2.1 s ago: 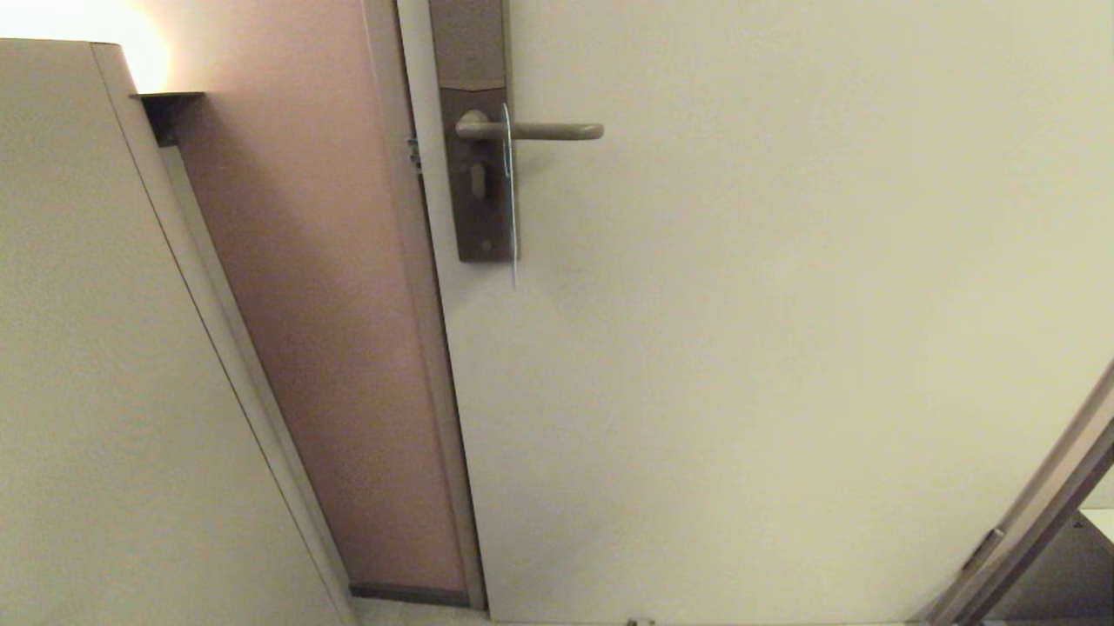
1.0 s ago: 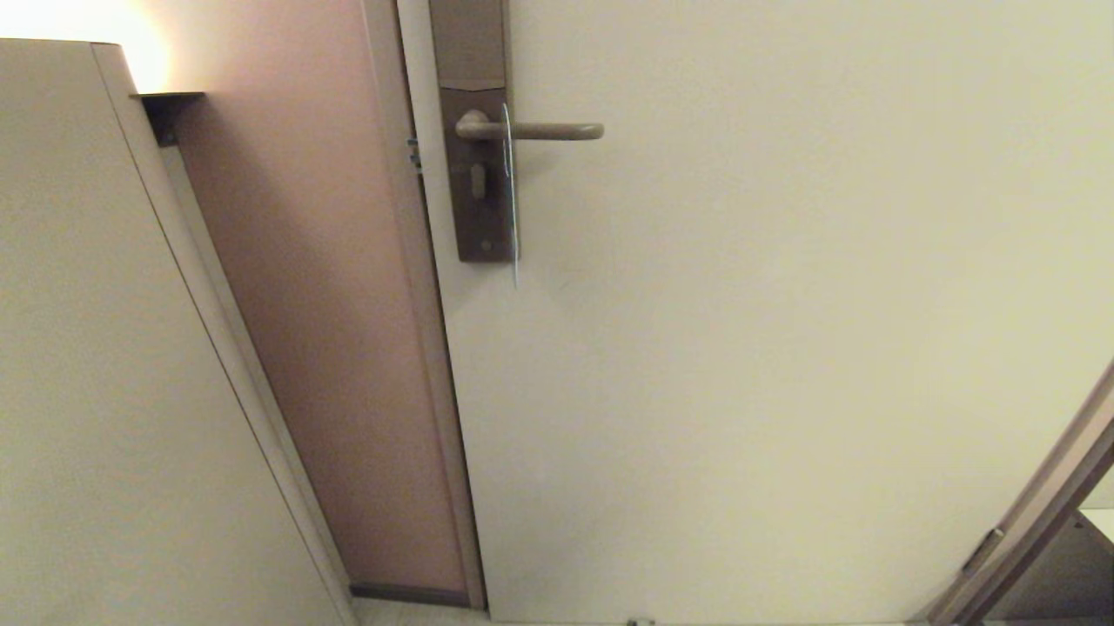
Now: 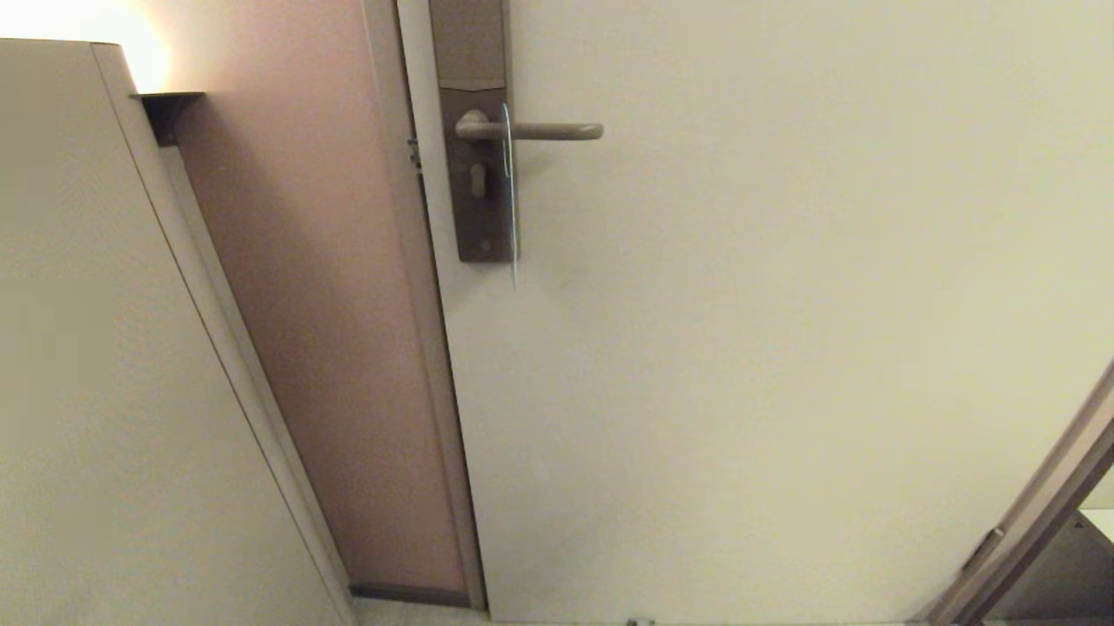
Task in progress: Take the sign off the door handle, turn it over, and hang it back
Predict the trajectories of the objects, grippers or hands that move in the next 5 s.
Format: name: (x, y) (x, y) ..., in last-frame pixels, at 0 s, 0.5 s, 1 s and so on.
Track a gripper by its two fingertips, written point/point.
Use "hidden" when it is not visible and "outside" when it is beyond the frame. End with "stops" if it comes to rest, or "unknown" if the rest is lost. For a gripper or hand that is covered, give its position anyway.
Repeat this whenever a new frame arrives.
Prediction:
robot's left gripper: outside outside (80, 508)/(82, 510) (253, 405)/(255, 406) (382, 300)/(384, 301) (439, 281)/(441, 282) (456, 277)/(482, 291) (434, 263)/(495, 301) (437, 238)/(521, 276) (430, 225)/(523, 258) (424, 212)/(520, 242)

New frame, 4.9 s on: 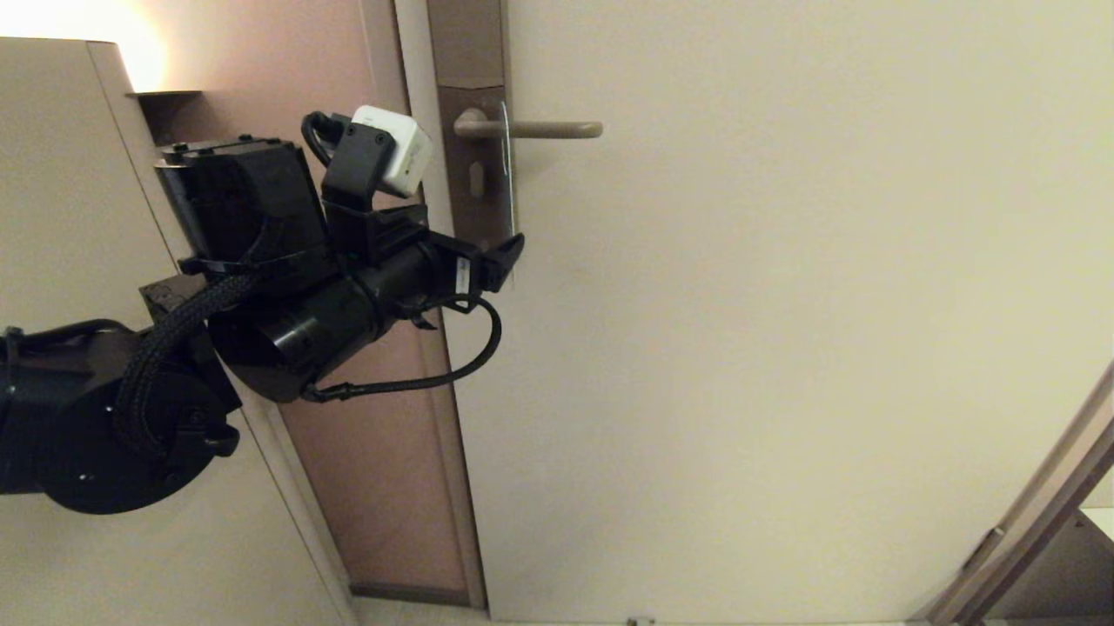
white door hanger sign: (512, 195) (512, 195) (512, 195) (512, 195) (512, 195) (512, 195) (519, 193) (534, 189) (549, 185) (570, 186) (597, 192)
robot's left gripper: (423, 213)/(519, 244) (434, 213)/(528, 243) (442, 213)/(535, 240) (463, 210)/(555, 237) (473, 213)/(563, 240) (498, 212)/(551, 227) (525, 220)/(528, 221) (529, 211)/(531, 212) (555, 211)/(558, 212) (574, 209)/(577, 210) (583, 212)/(586, 212)

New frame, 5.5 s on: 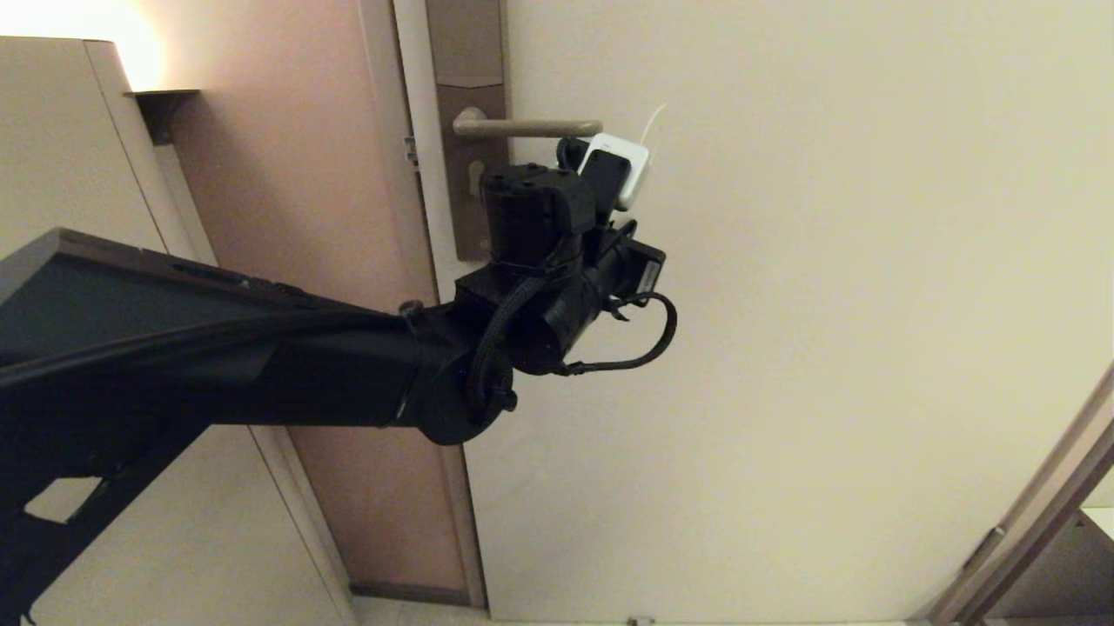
white door hanger sign: (623, 198) (641, 220) (658, 242) (620, 303) (581, 357) (609, 285) (656, 236) (712, 230) (736, 229) (753, 242) (758, 237)
robot's left gripper: (627, 225)/(630, 226) (674, 244)/(677, 246) (690, 294)/(693, 296) (630, 369)/(633, 371) (611, 437)/(613, 441) (631, 362)/(632, 364) (676, 313)/(678, 315) (728, 289)/(730, 290) (749, 283)/(751, 284) (765, 297)/(767, 298) (778, 279)/(780, 281)
robot's right gripper: outside outside outside outside outside outside outside (1001, 391)/(1002, 390) (900, 365)/(900, 364) (848, 386)/(847, 382) (836, 425)/(827, 385)

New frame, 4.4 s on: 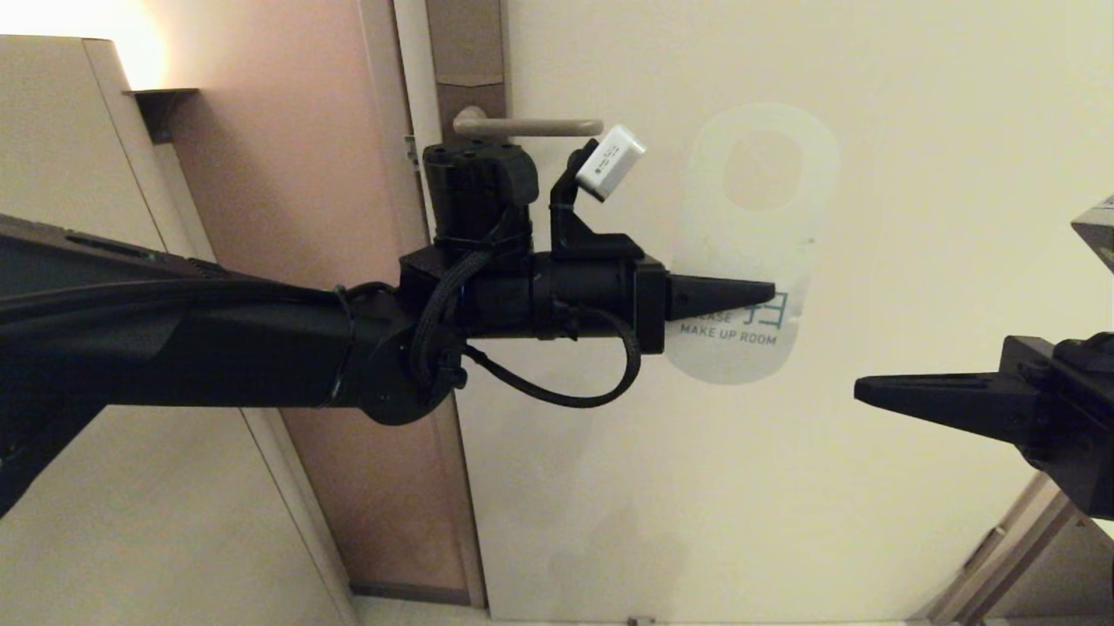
white door hanger sign: (752, 243) (757, 238) (763, 233) (768, 228) (775, 235) (779, 241) (778, 245) (785, 254) (783, 257) (783, 267) (790, 273)
robot's left gripper: (764, 297)/(766, 298) (774, 281)/(776, 282) (781, 285)/(783, 287) (783, 295)/(785, 297) (791, 303)/(793, 305) (791, 308)/(793, 309) (790, 310)/(792, 311) (802, 317)/(804, 319) (803, 320)/(821, 339) (772, 301)/(817, 347) (710, 287)/(753, 334)
robot's right gripper: (856, 379)/(856, 378) (839, 420)/(830, 385) (806, 426)/(797, 371) (755, 422)/(747, 355) (732, 382)/(729, 321) (724, 382)/(723, 322) (723, 368)/(722, 330) (715, 353)/(715, 351) (712, 357)/(712, 355) (715, 359)/(715, 357) (727, 374)/(727, 372)

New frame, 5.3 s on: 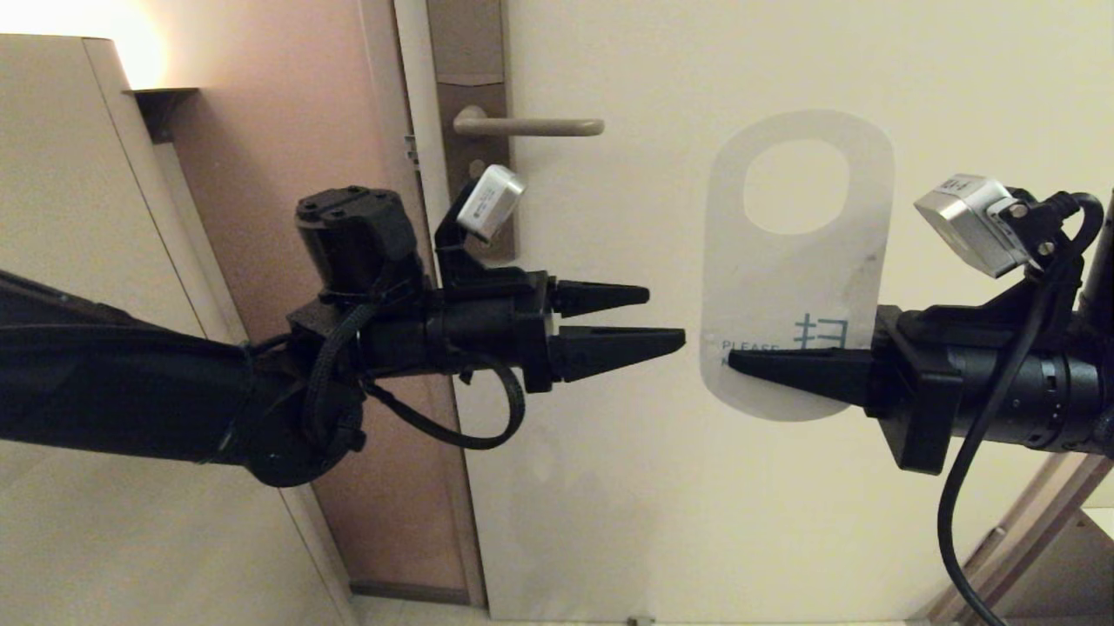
white door hanger sign: (797, 264) (808, 260) (829, 257) (868, 264) (901, 288) (910, 304) (911, 323) (909, 348) (902, 370) (887, 339) (826, 226)
robot's left gripper: (643, 298)/(680, 344) (542, 323)/(563, 369) (444, 358)/(444, 360) (255, 382)/(257, 383) (85, 463)/(88, 463) (34, 581)/(38, 581) outside outside outside stops
robot's right gripper: (732, 352)/(732, 350) (740, 340)/(741, 338) (757, 329)/(759, 328) (793, 331)/(795, 330) (821, 358)/(822, 356) (829, 382)/(830, 381) (832, 394)/(834, 392) (829, 409)/(831, 407) (837, 428)/(839, 427) (823, 395)/(825, 393) (763, 288)/(765, 287)

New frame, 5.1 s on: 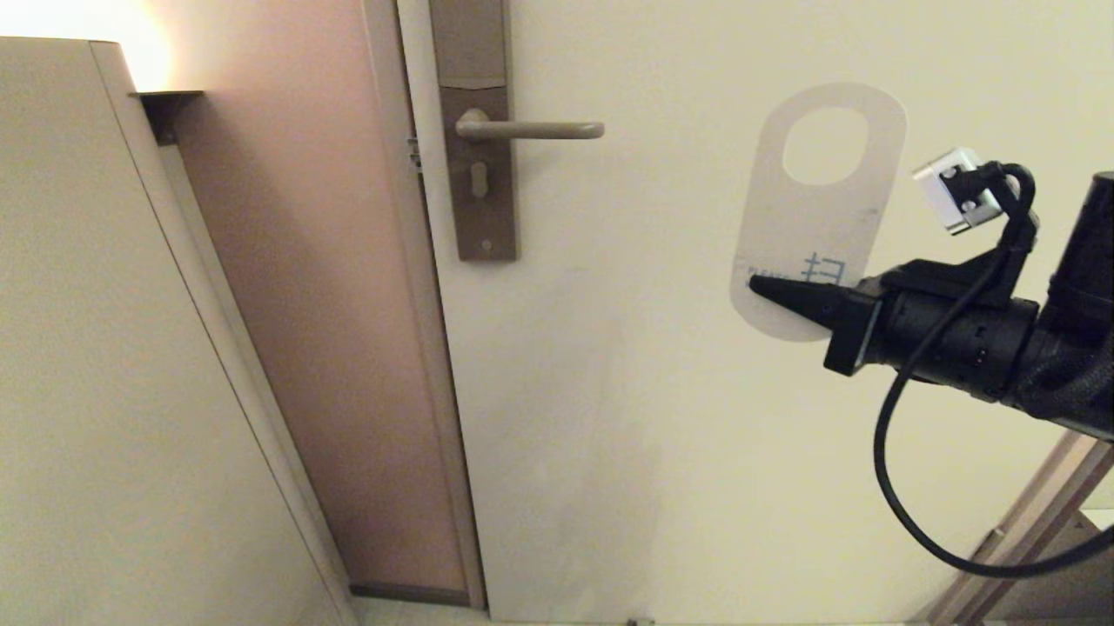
white door hanger sign: (818, 210) (747, 147) (683, 156) (666, 174) (648, 176) (619, 177) (603, 193) (604, 197) (605, 202) (600, 202) (583, 191)
robot's right gripper: (754, 277)/(756, 276) (693, 209)/(695, 209) (650, 215)/(652, 215) (646, 234)/(649, 234) (636, 231)/(639, 231) (604, 229)/(607, 229) (580, 239)/(583, 239) (568, 260)/(570, 259) (571, 252)/(574, 252) (575, 243)/(578, 243) (577, 239)/(580, 239)

